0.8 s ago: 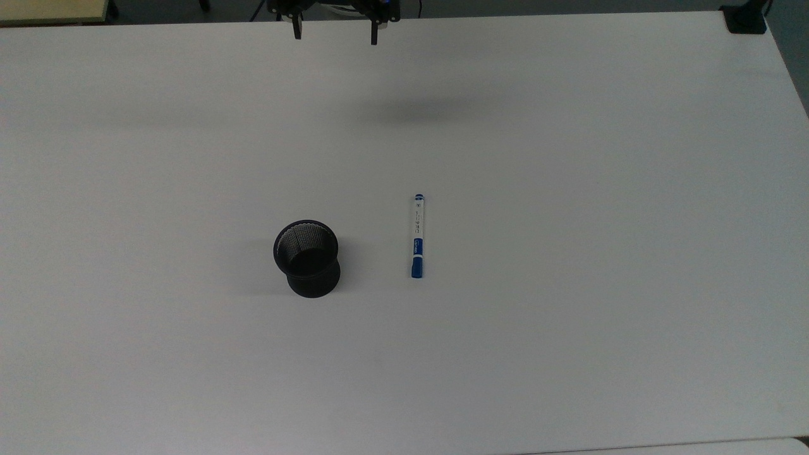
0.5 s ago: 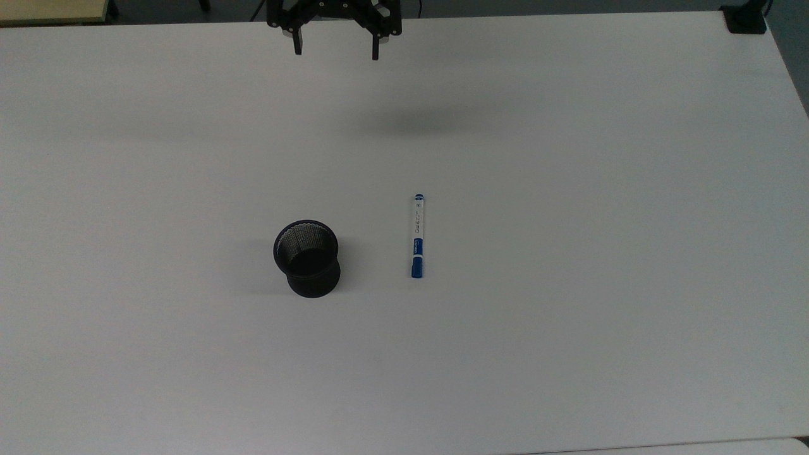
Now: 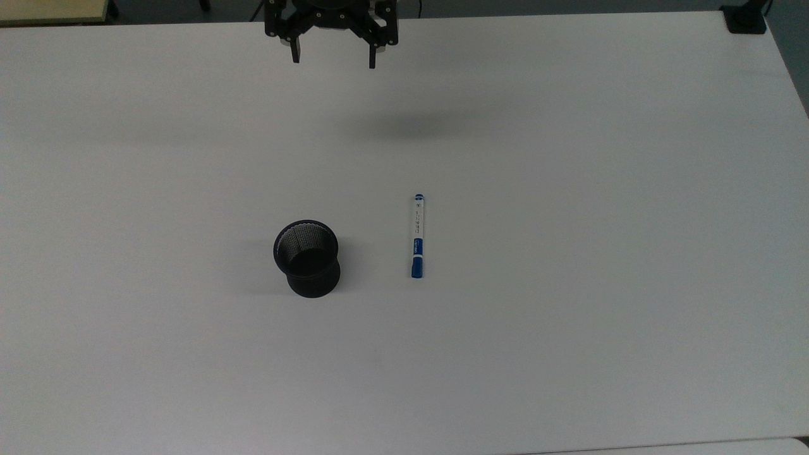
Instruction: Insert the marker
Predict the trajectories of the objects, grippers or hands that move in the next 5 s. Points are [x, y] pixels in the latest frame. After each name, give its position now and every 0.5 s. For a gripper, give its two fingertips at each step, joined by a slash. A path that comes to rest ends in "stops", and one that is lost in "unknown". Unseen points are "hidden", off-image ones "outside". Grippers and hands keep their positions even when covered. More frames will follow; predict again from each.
blue and white marker: [418, 236] [418, 236] [418, 236] [418, 236] [421, 236] [414, 245] [372, 240] [323, 246] [286, 266] [291, 271] [301, 262]
gripper: [302, 60]/[369, 65] [321, 118]/[386, 121] [380, 194]/[440, 199] [393, 245]/[431, 252] [412, 257]/[431, 260] [410, 264]/[420, 266] [362, 258]/[373, 261] [282, 265]/[294, 270] [267, 280]/[278, 284] [265, 280]/[287, 289] [262, 264]/[322, 286]

